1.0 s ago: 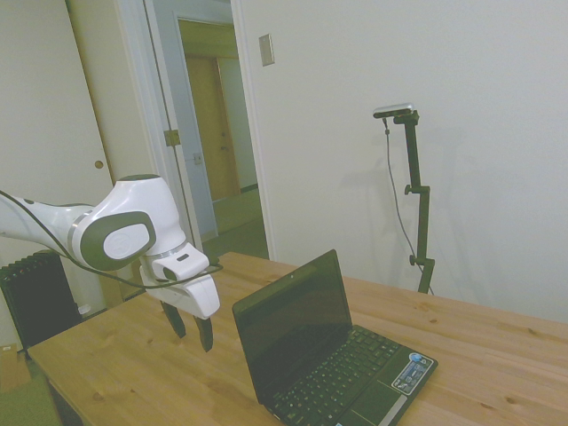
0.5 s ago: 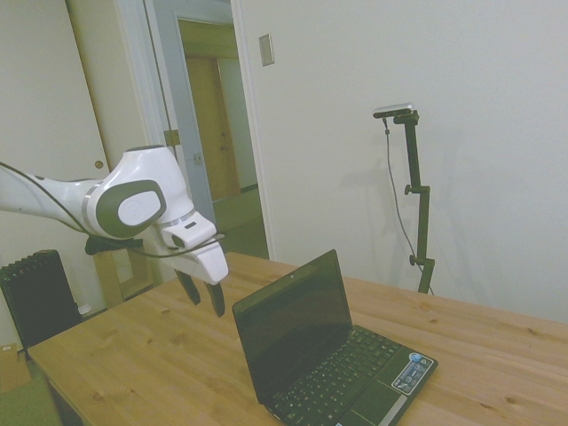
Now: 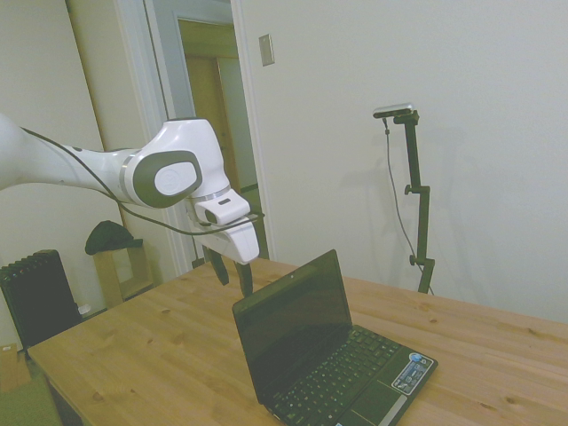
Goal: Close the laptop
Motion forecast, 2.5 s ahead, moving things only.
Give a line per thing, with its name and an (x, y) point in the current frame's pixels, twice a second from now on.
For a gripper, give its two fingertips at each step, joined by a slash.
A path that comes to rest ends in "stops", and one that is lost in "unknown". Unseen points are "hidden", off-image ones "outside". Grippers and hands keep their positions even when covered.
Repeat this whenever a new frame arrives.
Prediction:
black laptop: (327, 350) (327, 350) (327, 350) (328, 350) (332, 352) (344, 368)
gripper: (247, 293)/(226, 280) (259, 301)/(238, 287) (263, 299)/(252, 292) (263, 297)/(260, 294) (273, 302)/(273, 302) (321, 347)/(321, 347)

